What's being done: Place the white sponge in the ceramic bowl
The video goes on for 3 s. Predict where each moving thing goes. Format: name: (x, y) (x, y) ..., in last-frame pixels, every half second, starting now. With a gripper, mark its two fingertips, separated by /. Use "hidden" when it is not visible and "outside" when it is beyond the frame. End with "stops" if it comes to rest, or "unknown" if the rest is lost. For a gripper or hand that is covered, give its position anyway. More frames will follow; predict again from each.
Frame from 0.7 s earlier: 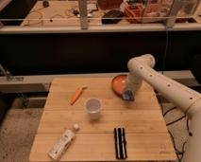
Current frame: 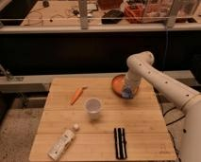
blue and white sponge: (127, 94) (127, 93) (127, 92) (126, 91) (126, 90) stops
robot's right gripper: (129, 92)/(127, 92) (129, 91)/(126, 90) (129, 90)/(127, 89) (129, 90)/(126, 89) (131, 90)/(124, 87) (134, 91)/(120, 85) (133, 90)/(121, 85)

